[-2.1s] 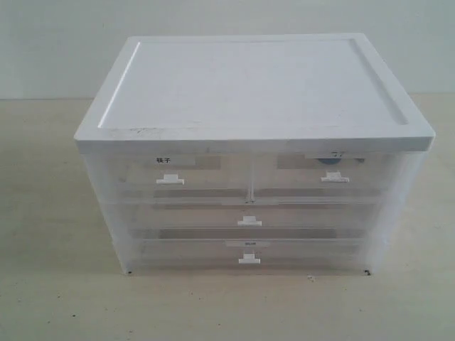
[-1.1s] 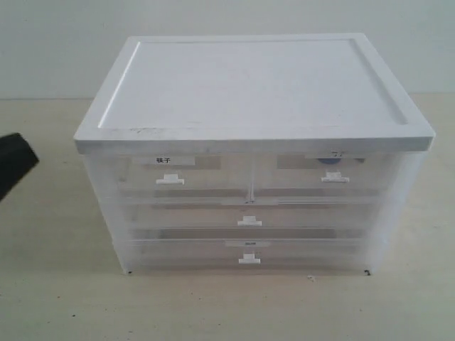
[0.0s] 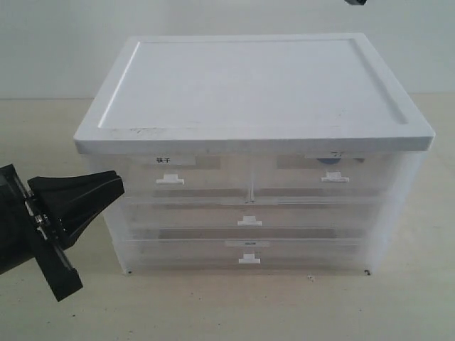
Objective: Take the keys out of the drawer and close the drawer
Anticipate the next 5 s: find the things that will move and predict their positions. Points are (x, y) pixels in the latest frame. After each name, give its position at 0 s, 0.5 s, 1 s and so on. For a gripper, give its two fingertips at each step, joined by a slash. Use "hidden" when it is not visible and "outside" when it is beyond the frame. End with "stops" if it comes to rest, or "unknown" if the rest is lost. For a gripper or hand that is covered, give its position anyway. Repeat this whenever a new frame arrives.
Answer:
small clear plastic drawer: (327, 163) (327, 163) (327, 163) (327, 163) (327, 163) (327, 163) (327, 163) (327, 163) (327, 155) (327, 152) (327, 151)
robot's left gripper: (122, 179)/(124, 181) (125, 183)/(127, 186) (126, 185)/(128, 187) (127, 186)/(129, 188) (127, 186)/(129, 188) (131, 193)/(133, 195) (133, 196)/(135, 199) stops
robot's right gripper: outside (313, 149)/(316, 106) (318, 180)/(311, 141) (367, 166)/(381, 115) (348, 230)/(346, 189) (341, 215)/(342, 177) (338, 202)/(341, 163) (343, 206)/(345, 169) (321, 188)/(322, 154) (327, 162)/(327, 160) (346, 157)/(347, 154)

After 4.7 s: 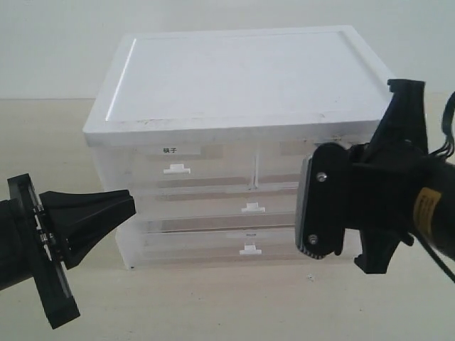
small clear plastic drawer: (327, 151) (327, 151) (327, 151) (327, 151) (327, 152) (329, 155) (331, 160) stops
robot's right gripper: (340, 154)/(340, 153) (334, 197)/(335, 169) (325, 188)/(328, 157) (335, 182)/(338, 151) (339, 163)/(339, 161) (339, 168)/(339, 166) (364, 183)/(364, 182) (361, 147)/(382, 105) (335, 199)/(337, 162) (336, 189)/(336, 171) (340, 174)/(340, 173)

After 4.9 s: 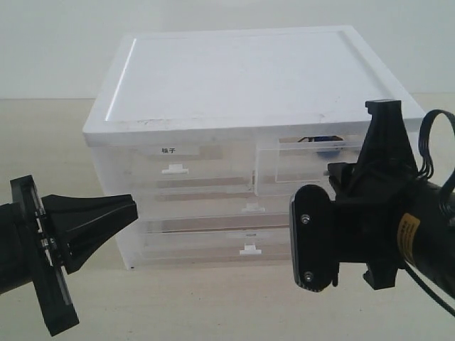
bunch of keys with blue fob: (327, 143) (327, 147) (329, 151) (328, 152) (328, 152) (328, 152) (328, 152) (333, 161) (343, 178) (341, 188) (339, 198)
small clear plastic drawer: (331, 158) (337, 170) (339, 176) (338, 173) (338, 173) (338, 173) (338, 173) (341, 180) (347, 195) (347, 206) (347, 216)
white-topped plastic drawer cabinet: (252, 143) (252, 143) (252, 143) (252, 143) (252, 143) (252, 143) (252, 143) (255, 148) (260, 156) (258, 155) (255, 154)
robot's left gripper: (136, 203)/(138, 205) (136, 203)/(138, 205) (136, 203)/(138, 205) (136, 203)/(138, 205) (136, 203)/(138, 205) (137, 204)/(139, 207) (137, 204)/(139, 207) (137, 204)/(139, 207) (139, 195)/(141, 197) (150, 175)/(152, 177) (150, 170)/(151, 172)
robot's right gripper: (339, 174)/(339, 172) (348, 192)/(348, 190) (343, 206)/(343, 205) (347, 213)/(347, 212) (372, 209)/(385, 171) (341, 169)/(348, 133) (330, 184)/(331, 152) (335, 178)/(334, 173) (350, 200)/(349, 196) (343, 224)/(342, 221) (336, 259)/(335, 255)

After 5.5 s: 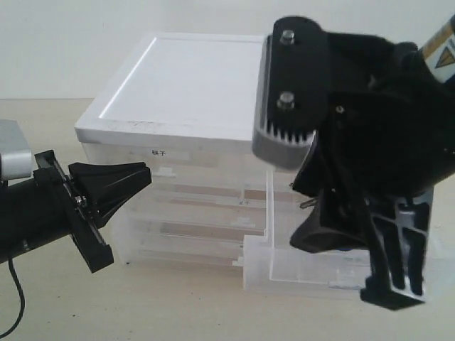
bunch of keys with blue fob: (337, 209) (337, 207) (338, 207) (339, 203) (342, 200) (345, 195) (341, 182) (345, 166) (334, 128) (297, 89) hidden
small clear plastic drawer: (347, 227) (347, 227) (348, 226) (350, 222) (354, 217) (359, 214) stops
white-topped plastic drawer cabinet: (253, 153) (253, 153) (254, 152) (255, 151) (258, 148) stops
robot's left gripper: (150, 170)/(151, 172) (150, 170)/(152, 172) (150, 169)/(152, 171) (151, 170)/(152, 172) (151, 171)/(153, 173) (153, 174)/(155, 176) (153, 175)/(155, 177) (154, 176)/(156, 178) (154, 176)/(156, 178) (152, 174)/(154, 176) (94, 133)/(96, 135)
robot's right gripper: (298, 245)/(299, 191) (329, 225)/(355, 188) (311, 236)/(351, 199) (329, 202)/(336, 194) (325, 197)/(357, 165) (318, 212)/(360, 180) (330, 185)/(332, 183) (334, 160)/(335, 159) (330, 102)/(332, 100) (244, 90)/(246, 88) (211, 155)/(212, 153)

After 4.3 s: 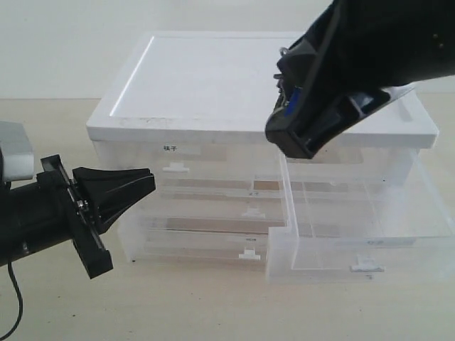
bunch of keys with blue fob: (297, 89) hidden hidden hidden hidden hidden (230, 309) (230, 316) stops
robot's left gripper: (155, 177)/(156, 179) (122, 150)/(124, 152) (87, 132)/(89, 134) (87, 134)/(90, 136) (87, 134)/(90, 136) (94, 141)/(96, 143) (100, 148)/(102, 151) (158, 217)/(159, 220) (203, 307)/(204, 311) outside outside
robot's right gripper: (284, 66)/(285, 64) (217, 131)/(218, 130) (214, 181)/(215, 179) (218, 194)/(219, 193) (224, 211)/(225, 209) (223, 205)/(224, 204) (216, 214)/(234, 182) (207, 150)/(231, 117) (259, 57)/(296, 20) (303, 20)/outside (302, 25)/outside

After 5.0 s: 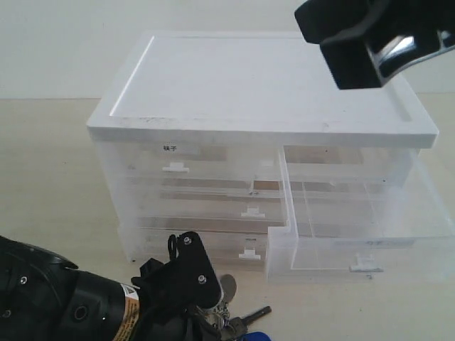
bunch of keys with blue fob: (230, 317) (240, 315) (240, 315) (240, 305) (239, 295) (238, 285) (238, 283) stops
small clear plastic drawer: (361, 214) (361, 214) (361, 214) (361, 214) (361, 214) (361, 214) (362, 204) (363, 195) (362, 183) (352, 166) (342, 149)
white-topped plastic drawer cabinet: (260, 146) (260, 146) (260, 146) (260, 146) (260, 146) (260, 146) (263, 143) (266, 140) stops
robot's left gripper: outside (218, 312)/(219, 315) (236, 291)/(238, 294) outside (237, 305)/(238, 308) outside (291, 253)/(293, 257) (319, 212)/(321, 216) (308, 215)/(311, 218) (137, 147)/(140, 151) (138, 151)/(140, 155)
robot's right gripper: (302, 25)/outside (303, 26)/outside (307, 32)/outside (308, 33)/outside (308, 35)/(349, 1) (356, 11)/(357, 10) (383, 27)/(383, 27) (372, 25)/(373, 25) (366, 82)/(367, 82) (381, 246)/(381, 245) (341, 160)/(341, 159)

